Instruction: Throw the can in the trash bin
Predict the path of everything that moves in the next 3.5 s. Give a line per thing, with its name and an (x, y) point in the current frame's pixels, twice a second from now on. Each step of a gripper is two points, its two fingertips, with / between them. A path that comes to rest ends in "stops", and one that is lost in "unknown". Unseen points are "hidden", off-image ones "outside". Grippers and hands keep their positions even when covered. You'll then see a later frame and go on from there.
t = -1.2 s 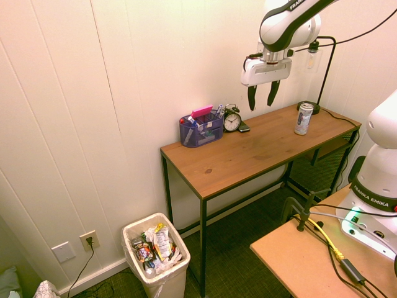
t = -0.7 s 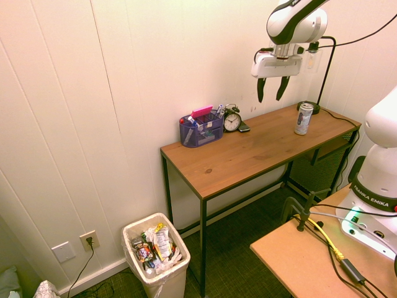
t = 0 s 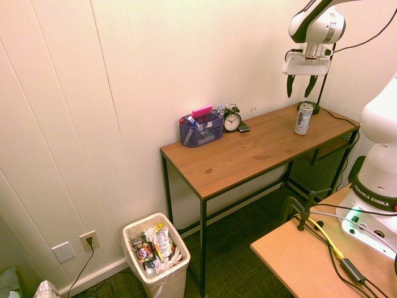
silver beverage can: (303, 119) (303, 119) (304, 119) (305, 119) (306, 120) (300, 118) (275, 115) (219, 151)
robot gripper: (289, 97)/(306, 97) (297, 98)/(312, 98) (300, 107)/(315, 108) (300, 113)/(316, 113) (302, 115)/(315, 114) (297, 114)/(309, 111) (272, 113)/(284, 107) (213, 151)/(227, 141)

